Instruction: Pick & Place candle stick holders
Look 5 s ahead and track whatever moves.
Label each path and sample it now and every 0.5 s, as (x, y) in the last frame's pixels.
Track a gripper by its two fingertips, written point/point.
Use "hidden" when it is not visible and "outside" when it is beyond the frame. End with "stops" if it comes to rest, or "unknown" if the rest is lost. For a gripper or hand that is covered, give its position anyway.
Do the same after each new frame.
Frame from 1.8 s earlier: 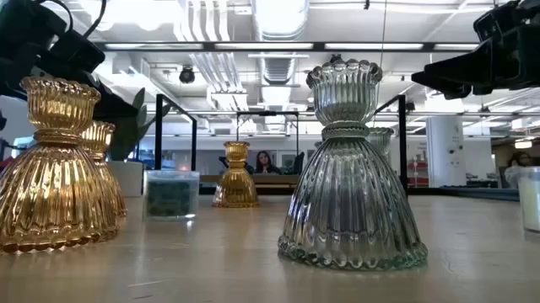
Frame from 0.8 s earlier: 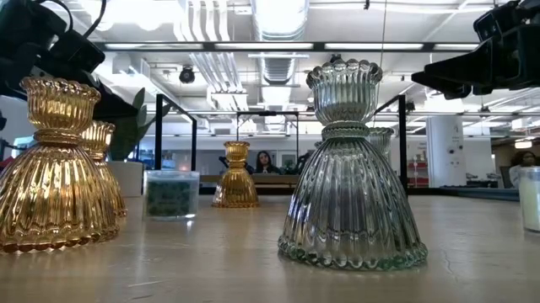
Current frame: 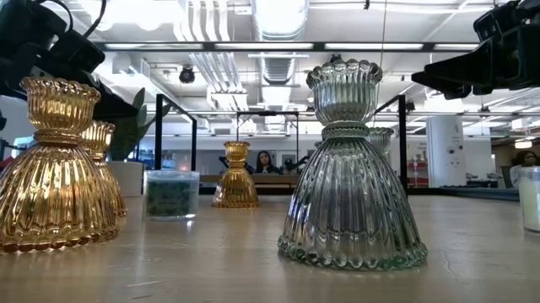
clear ribbed glass candlestick holder: (327, 175) (327, 175) (327, 175) (327, 175) (327, 175) (327, 175) (327, 175) (327, 175) (329, 175) (322, 151) (327, 129)
robot's right gripper: (424, 70)/(412, 78) outside/(423, 12) outside outside (331, 13)/(334, 31) (323, 78)/(324, 87) (321, 107)/(321, 112) (326, 133)/(326, 137) (328, 152)/(328, 155) (320, 133)/(320, 133) (318, 79)/(318, 79)

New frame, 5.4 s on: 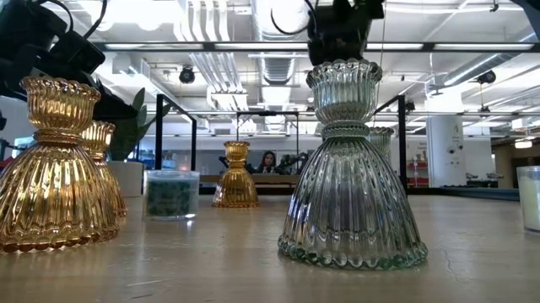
robot's left gripper: (133, 125)/(131, 124) (133, 125)/(131, 124) (133, 125)/(131, 124) (133, 126)/(130, 125) (133, 126)/(130, 125) (133, 126)/(131, 125) (133, 126)/(131, 125) (133, 126)/(130, 125) (133, 126)/(130, 125) (133, 126)/(130, 125) (141, 107)/(139, 105)
robot's right gripper: (333, 99)/(333, 99) (338, 118)/(338, 118) (343, 137)/(342, 137) (340, 138)/(340, 138) (340, 139)/(339, 140) (335, 138)/(333, 141) (323, 92)/(322, 98) (281, 32)/(277, 44) (264, 55)/(264, 66) (255, 23)/(255, 38) outside

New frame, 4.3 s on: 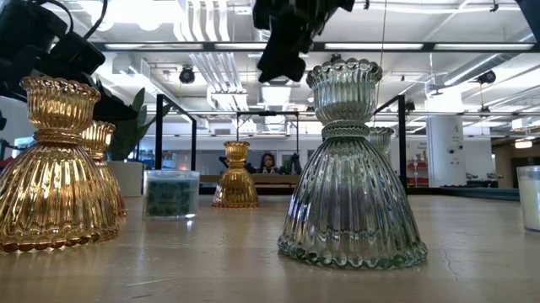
amber ribbed glass candlestick holder: (235, 175) (235, 175) (235, 175) (235, 175) (235, 175) (235, 175) (235, 175) (235, 175) (237, 175) (242, 175) (247, 156)
robot's left gripper: (133, 126)/(130, 125) (135, 122)/(132, 121) (151, 56)/(149, 51) outside outside (238, 45)/(238, 41) (232, 107)/(231, 101) (238, 132)/(236, 126) (239, 153)/(238, 149) (243, 155)/(243, 154) (246, 134)/(246, 133)
robot's right gripper: (258, 62)/(259, 74) outside outside outside (357, 3)/(357, 13) (366, 4)/(367, 12) (373, 19)/(374, 26) (369, 26)/(370, 33) (366, 26)/(367, 31) stops

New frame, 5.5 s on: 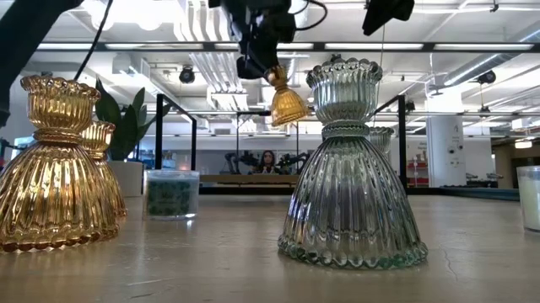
amber ribbed glass candlestick holder: (285, 98) (290, 121) (281, 152) stops
robot's left gripper: (275, 82)/(275, 80) (280, 105)/(281, 104) (275, 134)/(276, 133) (273, 137)/(277, 135) (274, 124)/(282, 119) (263, 62)/(270, 50) (230, 18)/outside (179, 4)/outside (154, 6)/outside stops
robot's right gripper: (364, 30)/(365, 34) (363, 34)/(364, 38) (363, 35)/(364, 38) (364, 35)/(364, 38) (364, 34)/(365, 39) (360, 33)/(361, 37) (343, 23)/(345, 28) (309, 26)/(310, 30) (282, 77)/(283, 80) (282, 116)/(282, 118) (281, 129)/(282, 130)

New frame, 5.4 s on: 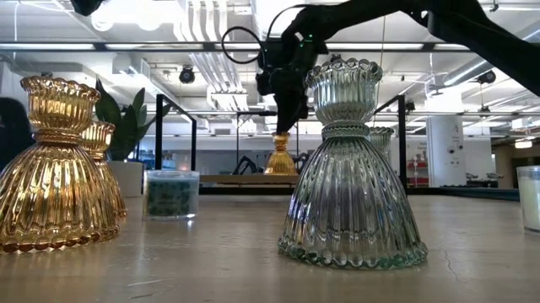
amber ribbed glass candlestick holder: (281, 154) (284, 155) (293, 156) stops
robot's left gripper: (153, 7)/outside (153, 7)/outside (152, 8)/outside (152, 8)/outside (152, 8)/outside (152, 8)/outside (153, 9)/outside (161, 14)/outside (170, 11)/outside (172, 15)/outside (172, 15)/outside
robot's right gripper: (278, 135)/(279, 137) (283, 138)/(284, 140) (293, 142)/(294, 142) (295, 140)/(296, 141) (291, 132)/(294, 134) (294, 83)/(296, 87) outside outside (374, 27)/(371, 36) (374, 102)/(372, 108) (375, 134)/(373, 138)

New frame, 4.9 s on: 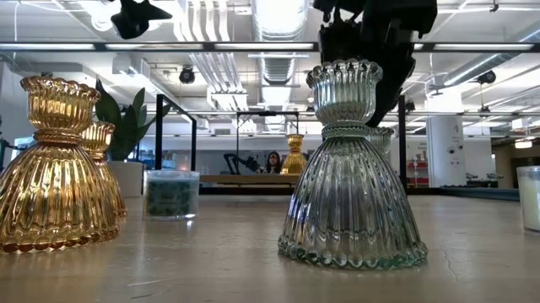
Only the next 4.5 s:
clear ribbed glass candlestick holder: (377, 173) (389, 173) (348, 130) (309, 72) (286, 39) (287, 41) (285, 39) (281, 53) (272, 69) (262, 95)
robot's left gripper: (172, 15)/outside (174, 24)/outside (191, 32)/(189, 5) (225, 36)/(223, 11) (272, 37)/(272, 13) (300, 39)/(299, 13) (303, 36)/(302, 23) (299, 42)/(301, 32) (278, 61)/(284, 57) (261, 86)/(269, 84)
robot's right gripper: (370, 128)/(368, 133) (379, 147)/(377, 150) (348, 104)/(348, 105) (300, 26)/(300, 27) (297, 20)/(297, 21) (298, 22)/(298, 24) (298, 19)/(298, 20) (301, 25)/(302, 32) (341, 29)/(343, 41) (359, 34)/(364, 42)

